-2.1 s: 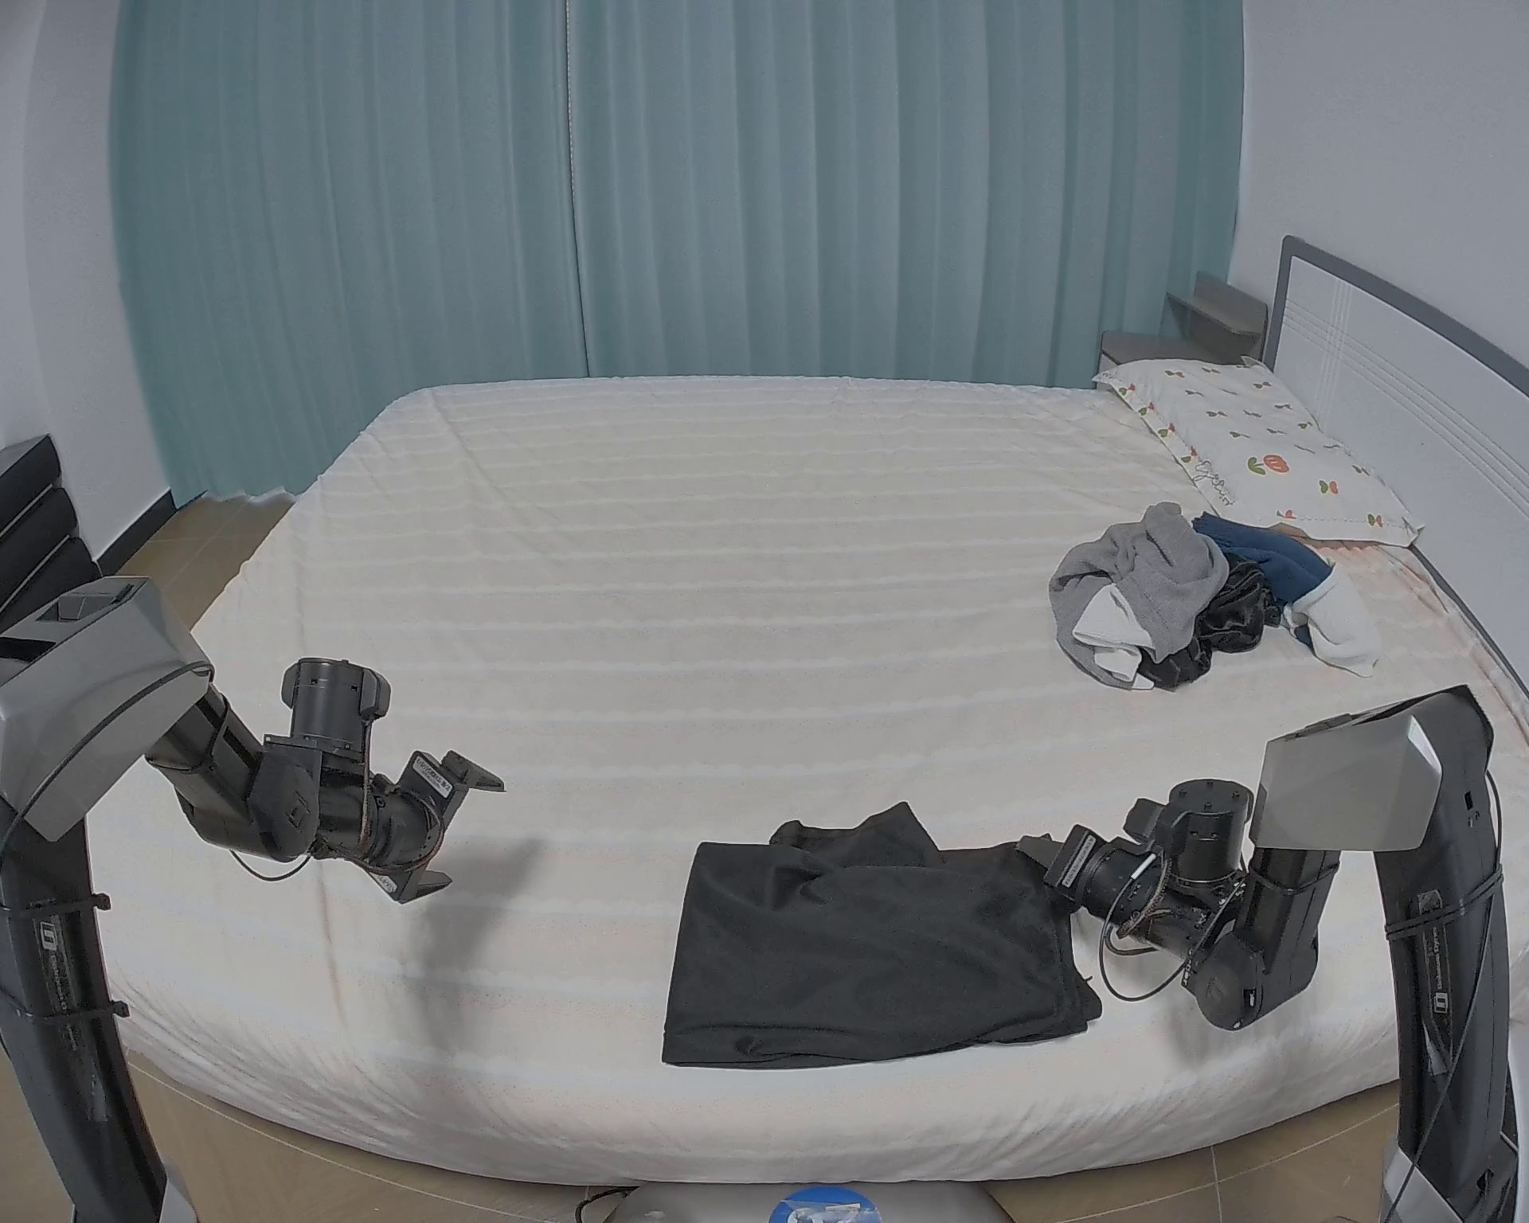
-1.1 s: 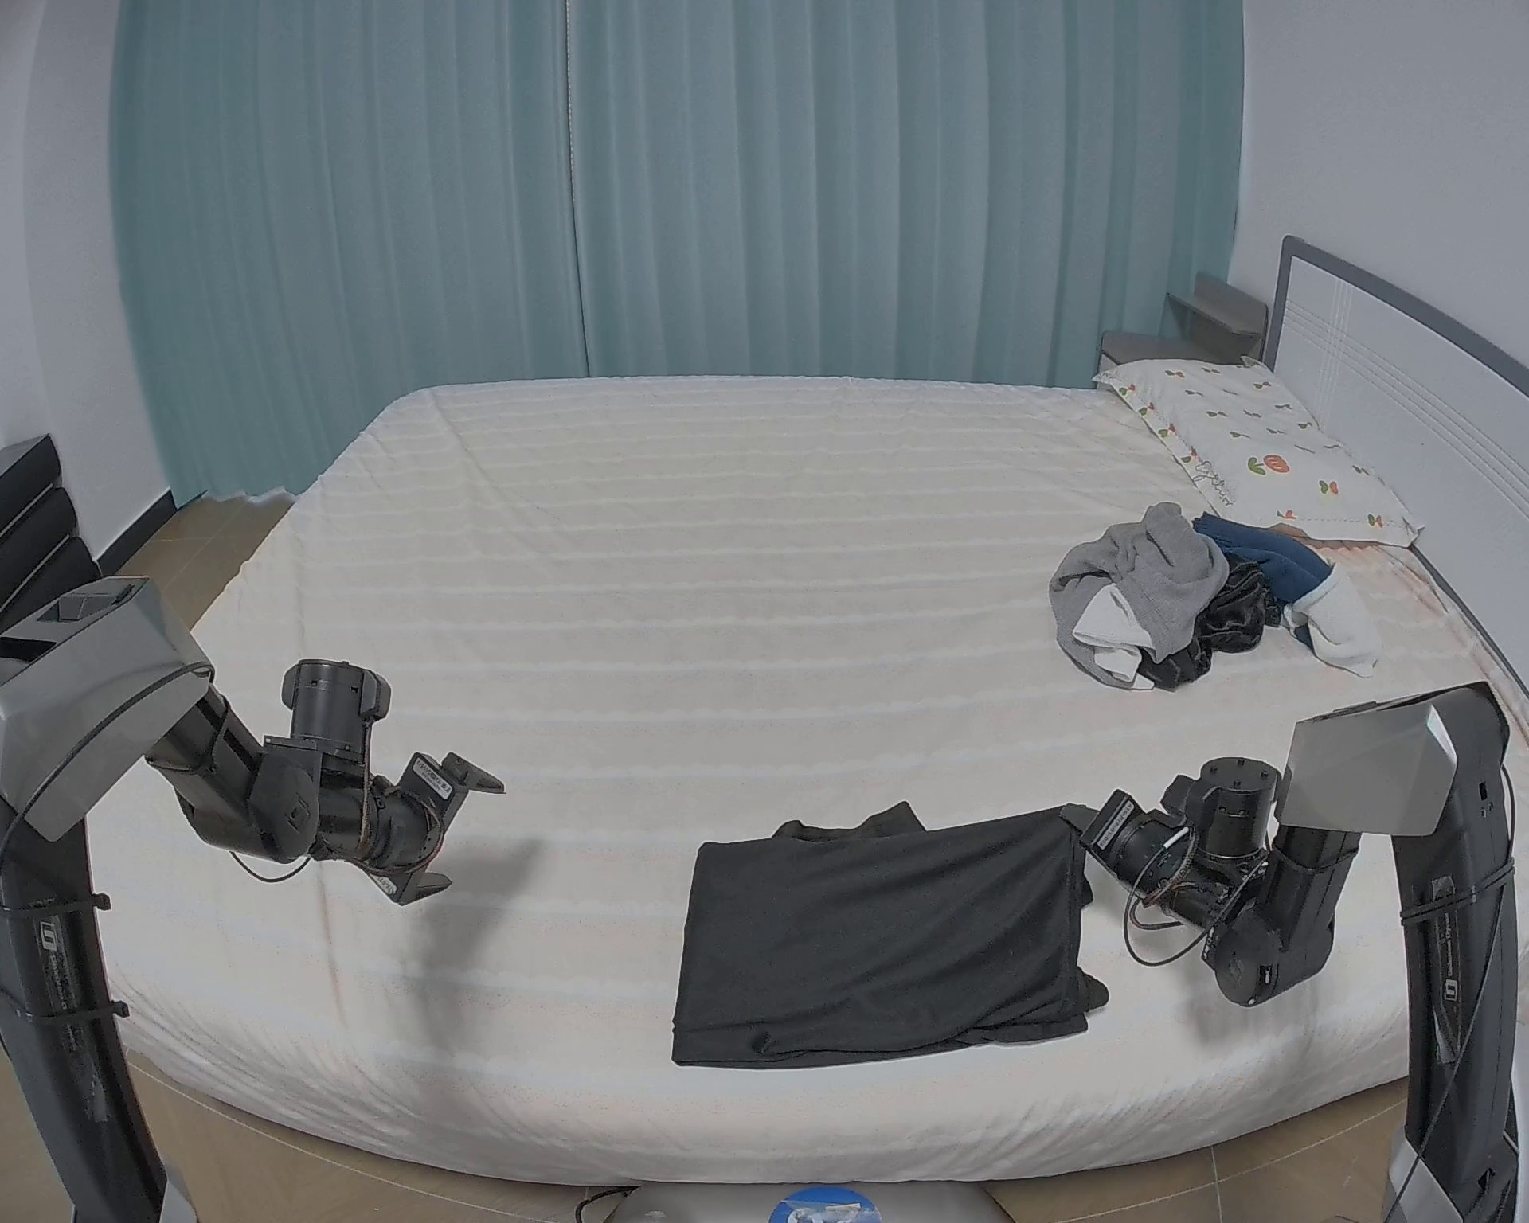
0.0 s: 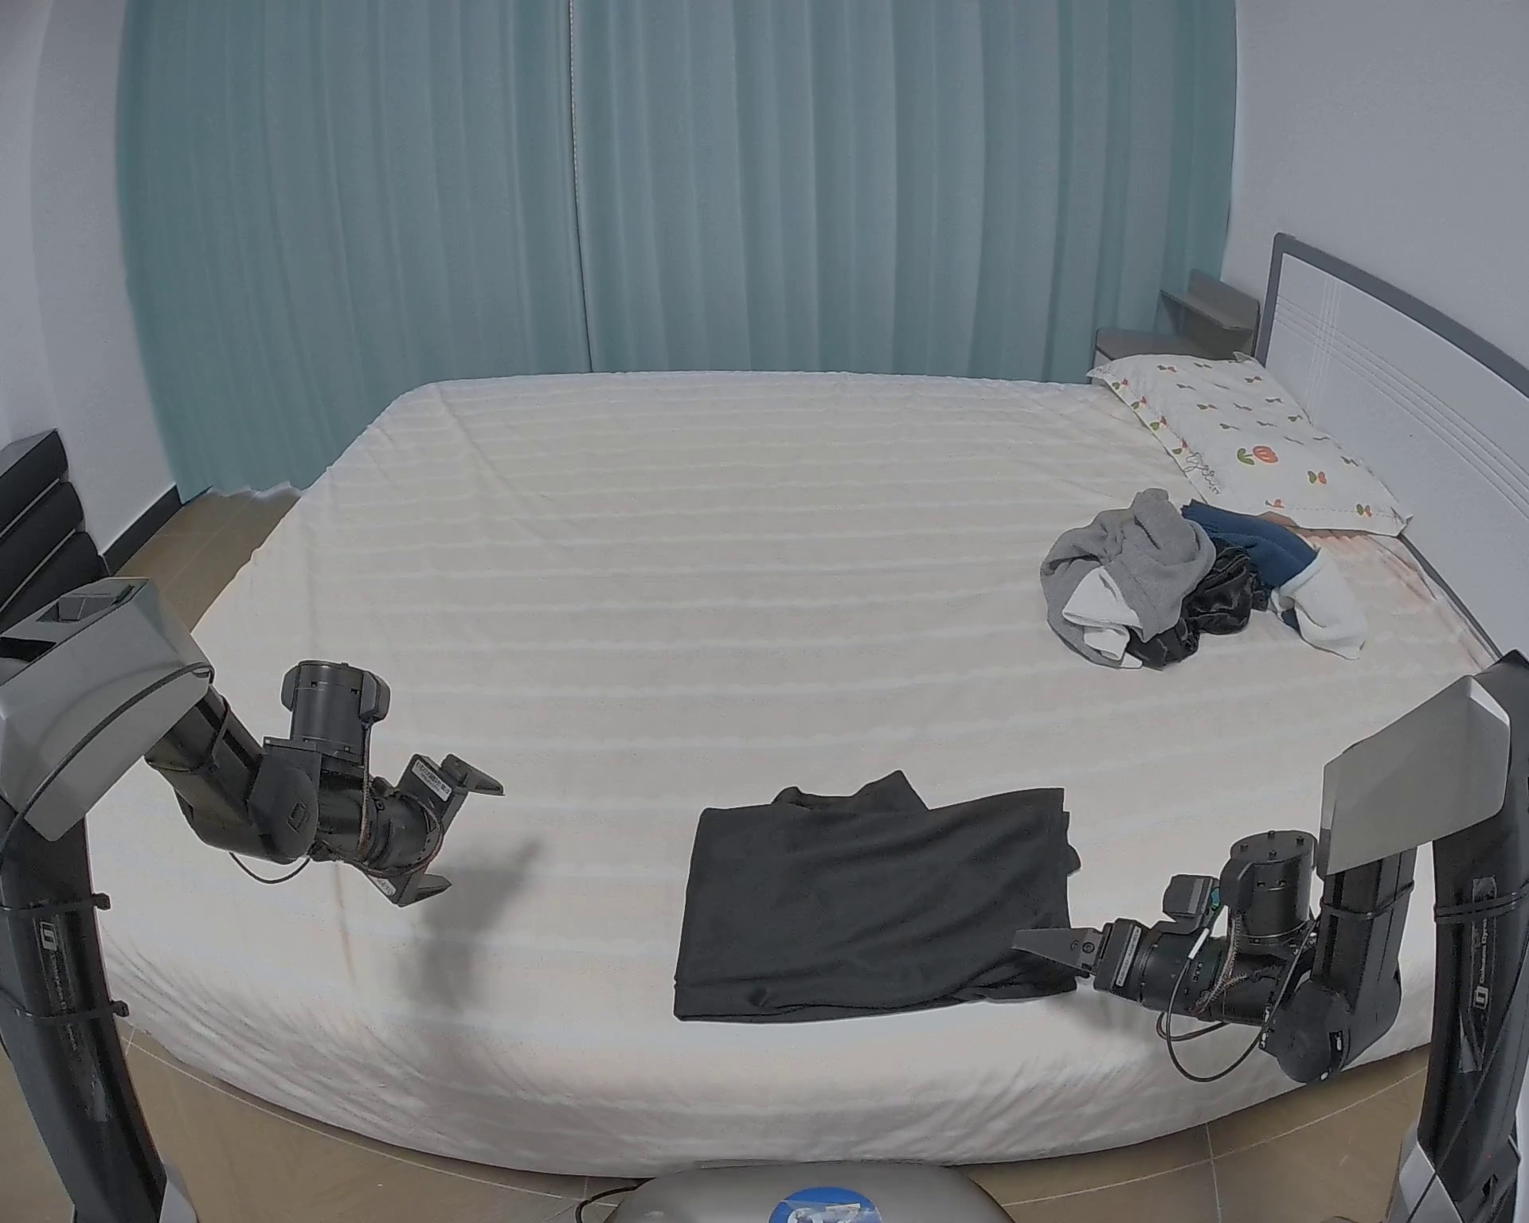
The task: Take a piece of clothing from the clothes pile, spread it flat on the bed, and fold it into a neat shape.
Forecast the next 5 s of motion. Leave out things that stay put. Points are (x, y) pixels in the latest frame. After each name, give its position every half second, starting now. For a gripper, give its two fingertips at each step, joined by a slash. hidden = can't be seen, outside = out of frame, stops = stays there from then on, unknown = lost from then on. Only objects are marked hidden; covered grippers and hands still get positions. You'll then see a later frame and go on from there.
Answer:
robot's left gripper: (449, 878)/(499, 789) (449, 877)/(499, 788) (449, 877)/(499, 788) (449, 876)/(499, 787) (448, 875)/(498, 786) (446, 876)/(497, 788) (446, 876)/(497, 789) (446, 877)/(497, 789) (447, 875)/(498, 787) (458, 876)/(508, 787) (492, 876)/(544, 784)
robot's right gripper: (1022, 926)/(1082, 952) (1051, 936)/(1056, 938) (1073, 942)/(1077, 943) (1056, 932)/(1118, 946) (1064, 801)/(1116, 846) (1046, 768)/(1093, 819) (1070, 788)/(1072, 791) (1085, 780)/(1088, 783) (1067, 758)/(1108, 811) (1112, 730)/(1140, 800) (1107, 740)/(1136, 810)

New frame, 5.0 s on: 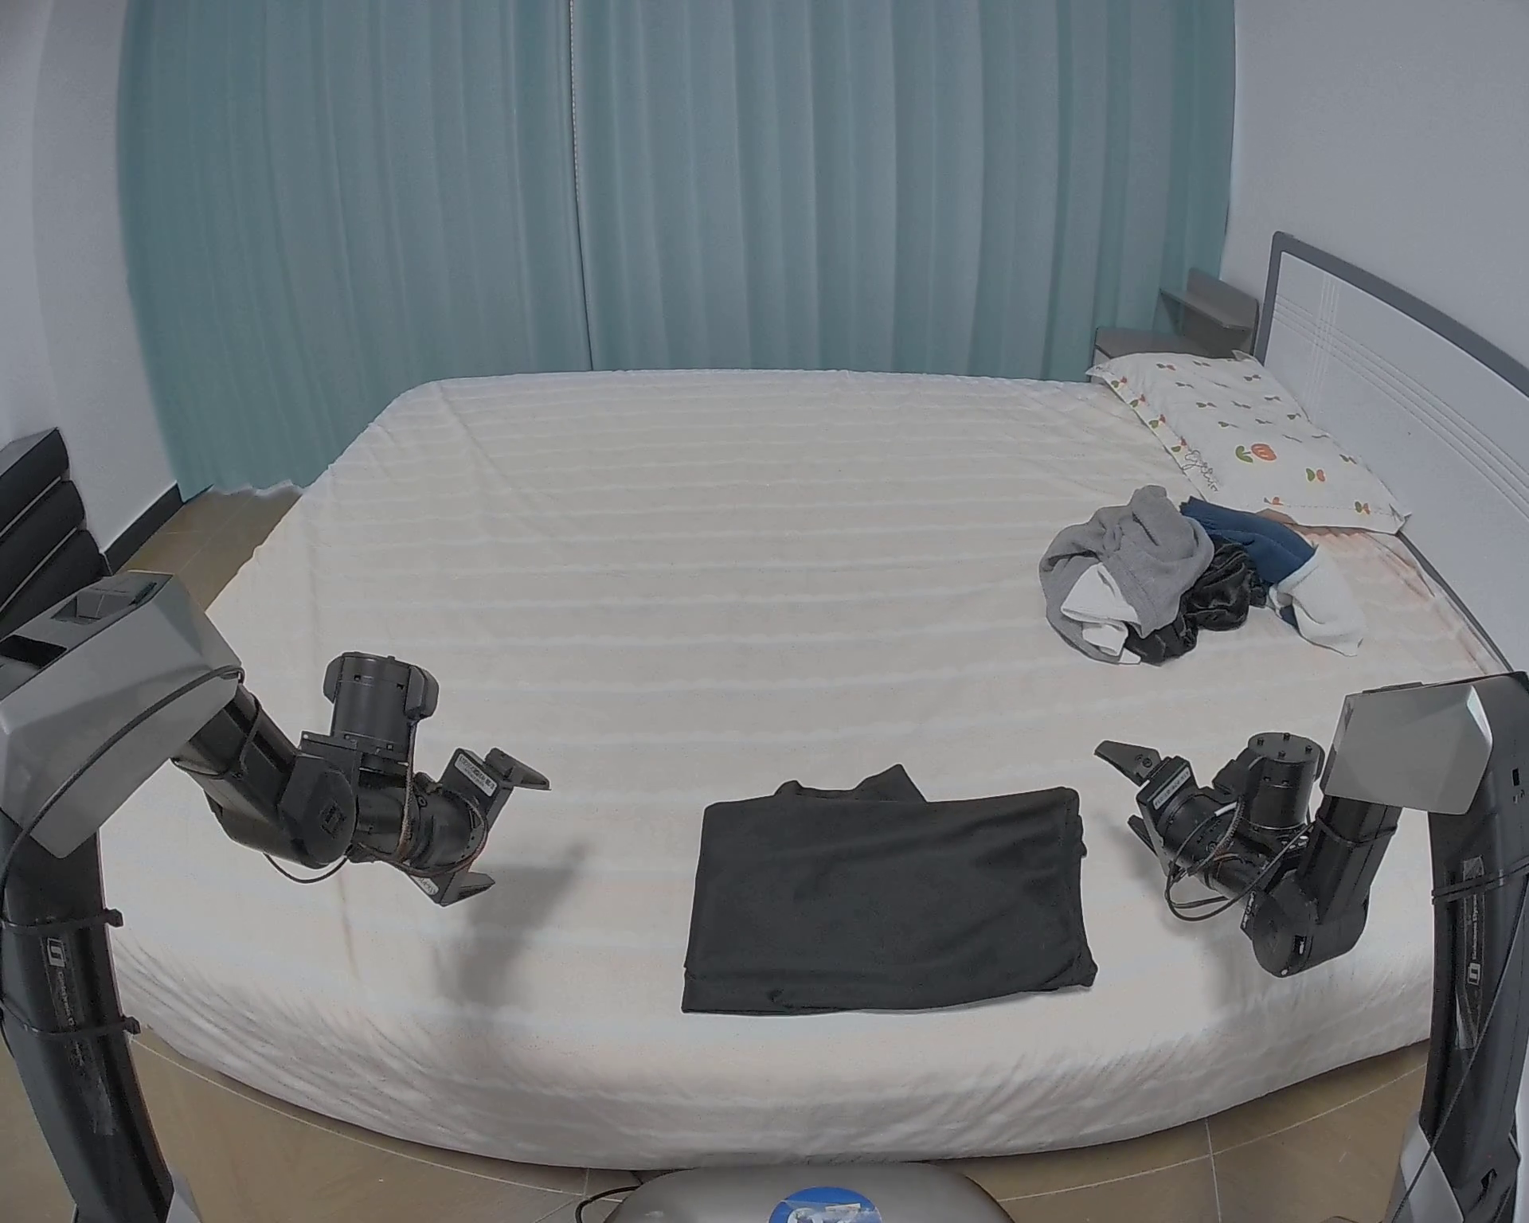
black folded shirt: (886, 898) (868, 887) (792, 893) (741, 903) stops
robot's left gripper: (492, 876)/(544, 784) (516, 873)/(568, 780) (522, 864)/(575, 770) (514, 880)/(586, 806) (533, 879)/(610, 819) (541, 907)/(620, 858) (545, 907)/(617, 864) (574, 888)/(579, 885) (563, 883)/(568, 879) stops

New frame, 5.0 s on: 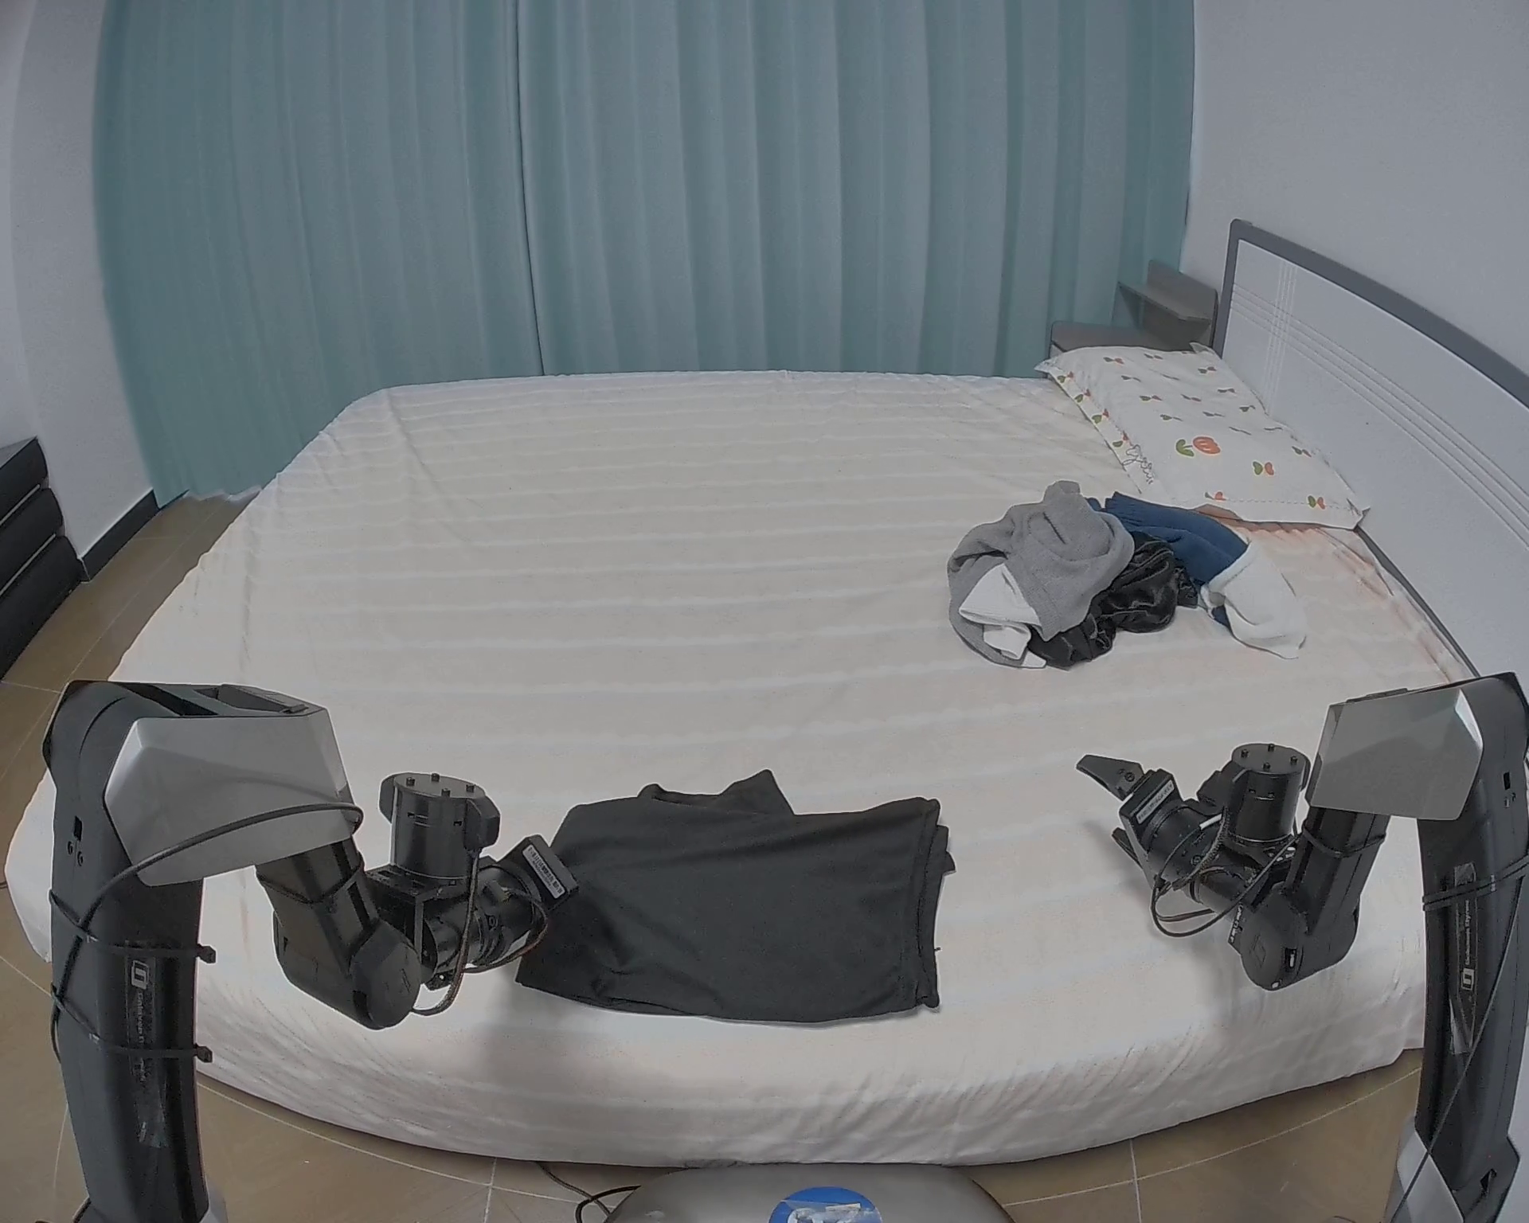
robot's left gripper: (558, 876)/(563, 872) (549, 872)/(554, 867) (534, 871)/(538, 867) (531, 881)/(536, 876) (502, 916)/(559, 859) (461, 854)/(529, 782) (367, 767)/(451, 707) (218, 729)/(305, 686) (102, 819)/(194, 830) (27, 943)/(118, 988) (8, 971)/(108, 1010)
robot's right gripper: (1088, 754)/(1119, 823) (1089, 755)/(1120, 824) (1091, 756)/(1122, 825) (1091, 755)/(1123, 825) (1092, 756)/(1123, 825) (1105, 724)/(1145, 790) (1157, 671)/(1220, 722) (1329, 691)/(1387, 723) (1432, 884)/(1486, 880) (1440, 1045)/(1511, 1007) (1440, 1024)/(1522, 967)

